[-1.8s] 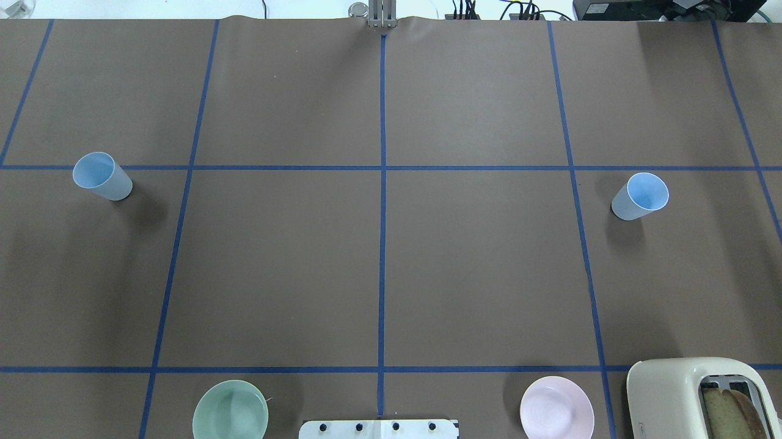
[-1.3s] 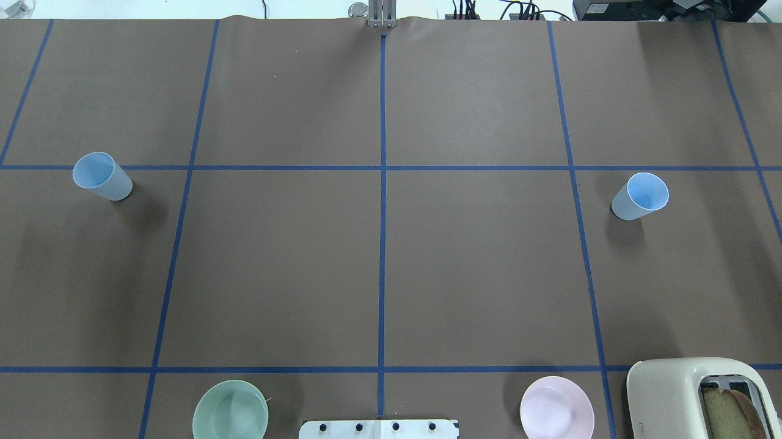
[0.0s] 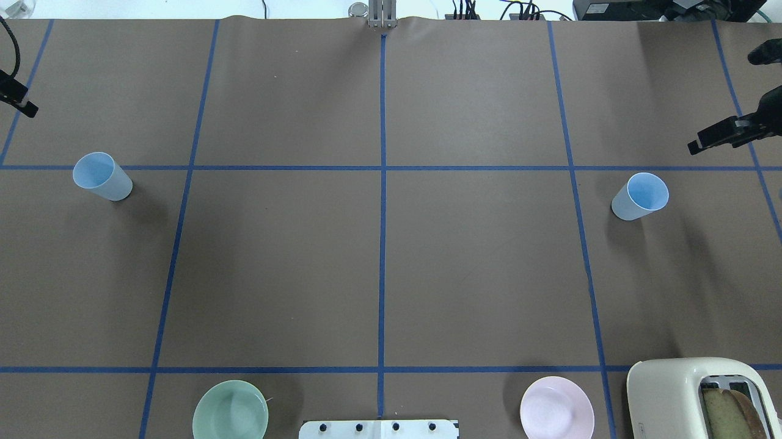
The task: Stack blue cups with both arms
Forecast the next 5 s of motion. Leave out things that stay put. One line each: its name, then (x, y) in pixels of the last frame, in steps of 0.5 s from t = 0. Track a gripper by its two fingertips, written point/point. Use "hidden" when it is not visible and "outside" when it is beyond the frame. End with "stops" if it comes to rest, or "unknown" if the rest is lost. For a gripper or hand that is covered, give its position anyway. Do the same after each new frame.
light blue cup: (103, 177) (103, 177) (103, 177) (103, 177) (103, 177) (106, 177) (109, 177) (137, 156) (175, 131) (244, 145) (313, 158)
robot's left gripper: outside/(33, 113) (21, 121)/(62, 125) (36, 138)/(74, 142) (45, 162)/(78, 166) (55, 170)/(83, 174) (73, 173)/(74, 174) (80, 172)/(81, 172) (101, 160)/(102, 160) (149, 126)/(150, 126) (232, 137)/(233, 137) (302, 159)/(303, 159)
robot's right gripper: (691, 150)/(730, 143) (659, 161)/(696, 153) (659, 167)/(696, 158) (658, 168)/(695, 158) (658, 169)/(696, 160) (660, 171)/(698, 162) (661, 170)/(699, 161) (663, 177)/(699, 167) (658, 183)/(692, 173) (653, 189)/(685, 179) (647, 197)/(674, 187)

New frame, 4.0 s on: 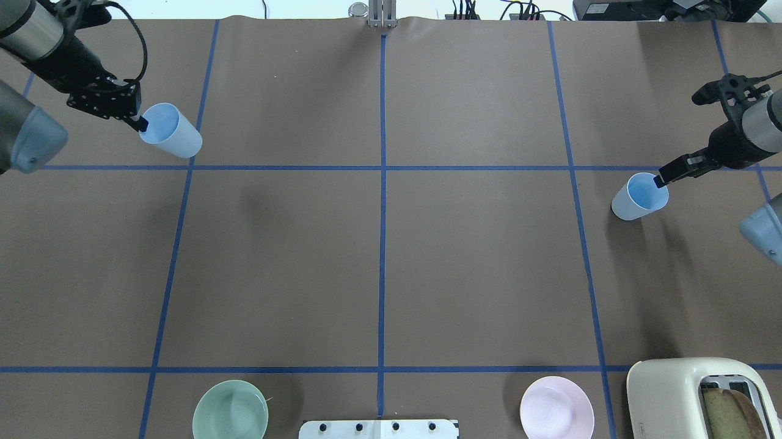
light blue cup: (170, 130) (239, 144) (308, 157) (351, 170) (362, 182) (371, 191) (380, 200) stops
light blue cup: (640, 196) (640, 196) (640, 196) (640, 197) (635, 192) (620, 172) (602, 153) (549, 146) (498, 141) (460, 152) (423, 164)
robot's left gripper: (145, 128)/(145, 128) (226, 135)/(227, 135) (297, 158)/(298, 157) (329, 171)/(330, 171) (339, 180)/(340, 180) (350, 191)/(351, 191) (358, 199)/(359, 199) (357, 193)/(365, 192) (299, 161)/(338, 152) (215, 137)/(257, 133) (165, 134)/(205, 136)
robot's right gripper: (658, 182)/(693, 172) (653, 188)/(686, 178) (647, 197)/(675, 187) (650, 197)/(665, 192) (655, 194)/(656, 194) (649, 180)/(651, 180) (621, 150)/(623, 149) (588, 131)/(590, 131) (517, 141)/(519, 141) (461, 160)/(463, 160) (418, 166)/(420, 166)

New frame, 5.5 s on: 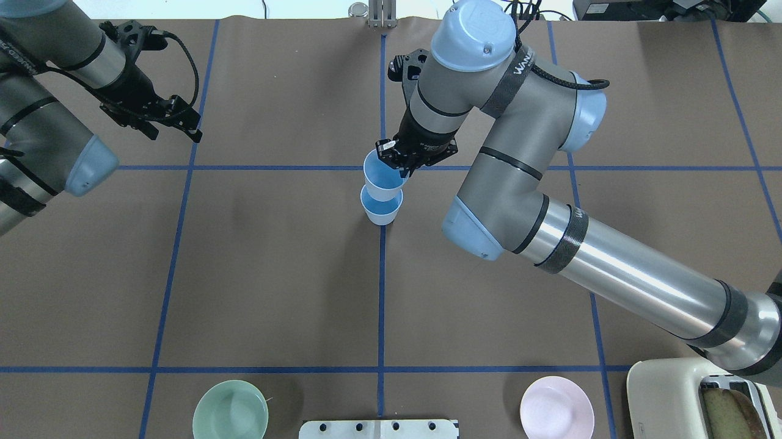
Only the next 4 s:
light blue cup: (384, 176) (384, 178) (384, 181) (381, 197) stops
robot's left gripper: (157, 135)/(198, 138) (158, 135)/(198, 138) (157, 135)/(197, 137) (156, 132)/(195, 134) (146, 123)/(187, 124) (115, 105)/(153, 109) (49, 79)/(87, 90) outside/(31, 91) outside
robot's right gripper: (404, 173)/(406, 173) (403, 175)/(405, 175) (403, 178)/(405, 177) (391, 179)/(416, 176) (396, 155)/(442, 150) (470, 102)/(518, 99) (589, 70)/(637, 67) (704, 86)/(754, 87) outside

